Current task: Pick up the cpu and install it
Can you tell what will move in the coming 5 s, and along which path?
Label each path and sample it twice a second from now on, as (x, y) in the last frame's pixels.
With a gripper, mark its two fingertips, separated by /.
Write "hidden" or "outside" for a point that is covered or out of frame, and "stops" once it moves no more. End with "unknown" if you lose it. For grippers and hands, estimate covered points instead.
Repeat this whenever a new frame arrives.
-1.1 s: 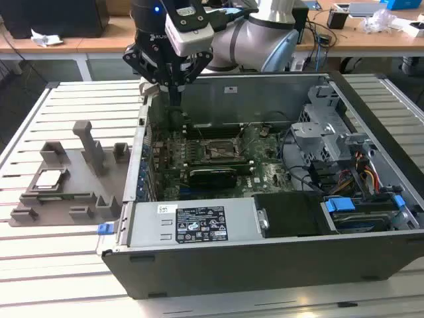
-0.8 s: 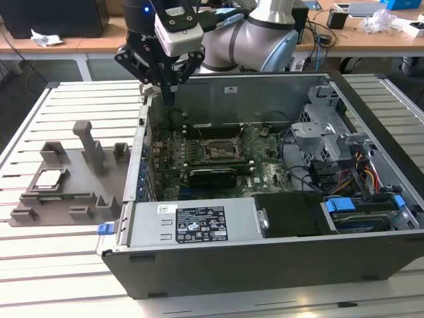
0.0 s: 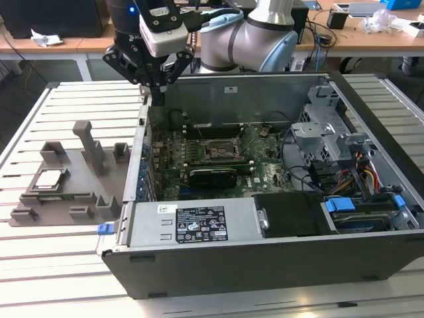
gripper: (159, 109)/(159, 109) (156, 109)/(156, 109) (151, 109)/(151, 109) (139, 109)/(139, 109) (136, 110)/(135, 110) (132, 110)/(132, 110) (129, 110)/(129, 110) (125, 110)/(124, 110) (121, 110)/(120, 110) (116, 110)/(116, 110) (113, 111)/(112, 111)

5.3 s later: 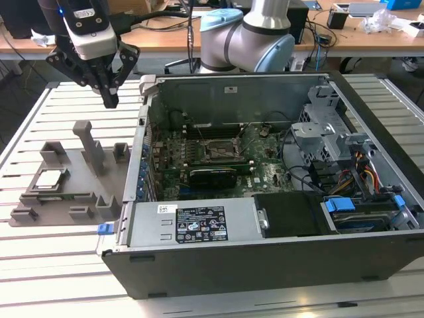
gripper: (111, 111)/(110, 111) (107, 111)/(107, 111) (105, 111)/(104, 111) (100, 111)/(99, 111) (95, 111)/(95, 111) (91, 111)/(90, 111) (86, 112)/(86, 112) (80, 112)/(80, 112) (76, 112)/(75, 112) (67, 112)/(67, 112) (60, 113)/(59, 113)

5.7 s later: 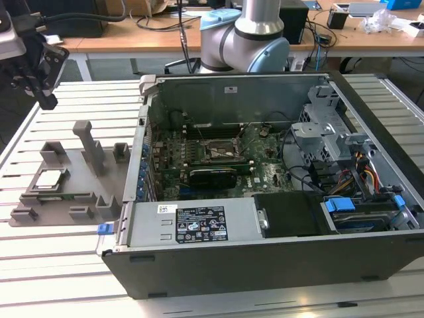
gripper: (48, 112)/(48, 112) (40, 112)/(40, 112) (33, 113)/(32, 113) (24, 113)/(24, 113) (18, 113)/(18, 113) (10, 113)/(10, 113) (4, 114)/(3, 114) outside outside outside outside

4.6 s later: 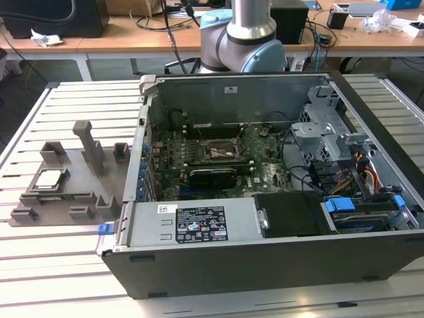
gripper: outside outside outside outside outside outside (2, 109)/outside (2, 110)/outside (3, 111)/outside (5, 114)/outside (6, 116)/outside

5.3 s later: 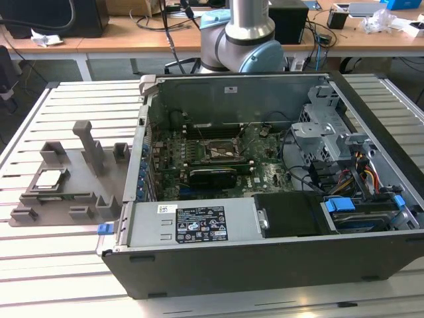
gripper: (7, 117)/outside (8, 119)/outside (10, 121)/outside (11, 123)/outside (12, 124)/outside (12, 125)/outside (13, 126)/outside (15, 128)/outside (16, 130)/outside (17, 132)/outside (18, 133)/outside

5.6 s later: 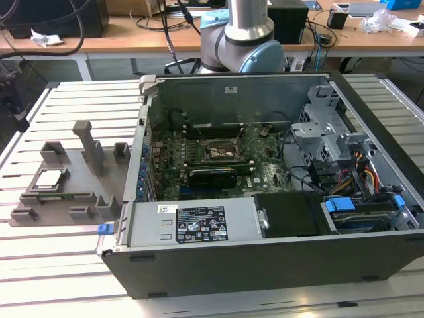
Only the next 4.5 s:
gripper: (19, 135)/outside (20, 137)/outside (21, 139)/outside (22, 140)/outside (23, 142)/outside (24, 143)/outside (25, 145)/outside (27, 147)/outside (28, 149)/outside (29, 150)/outside

